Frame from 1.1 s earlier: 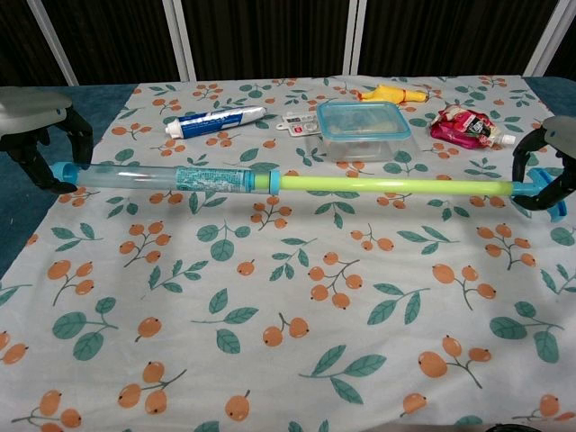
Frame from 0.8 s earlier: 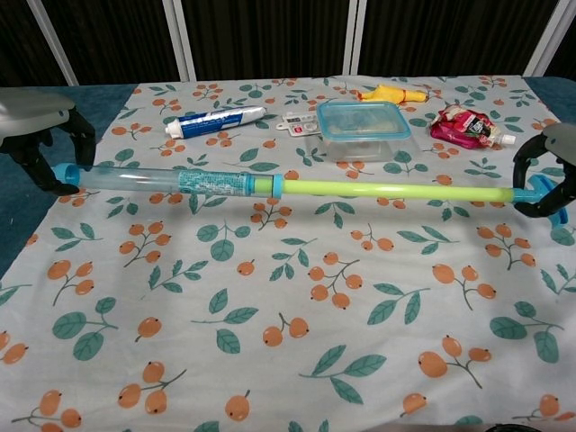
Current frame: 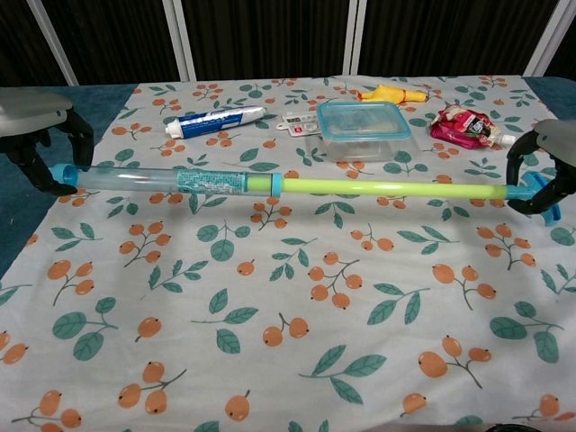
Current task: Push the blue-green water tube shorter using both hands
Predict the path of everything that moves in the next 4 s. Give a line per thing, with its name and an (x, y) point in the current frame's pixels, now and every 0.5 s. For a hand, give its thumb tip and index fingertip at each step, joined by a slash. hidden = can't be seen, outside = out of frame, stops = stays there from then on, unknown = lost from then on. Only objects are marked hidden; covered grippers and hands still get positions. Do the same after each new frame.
blue-green water tube: (299, 185) (300, 185) (300, 180) (298, 180) (301, 184) (305, 184) (312, 202) (317, 217) (318, 218)
left robot hand: (75, 191)/(85, 170) (94, 194)/(104, 173) (121, 192)/(130, 169) (141, 191)/(147, 169) (159, 198)/(164, 176) (171, 201)/(176, 178) (166, 198)/(185, 147) (122, 186)/(146, 105) outside
right robot hand: (509, 203)/(511, 185) (492, 201)/(494, 183) (469, 194)/(471, 176) (443, 194)/(445, 176) (434, 195)/(436, 177) (436, 193)/(438, 176) (444, 198)/(434, 147) (486, 205)/(467, 117) outside

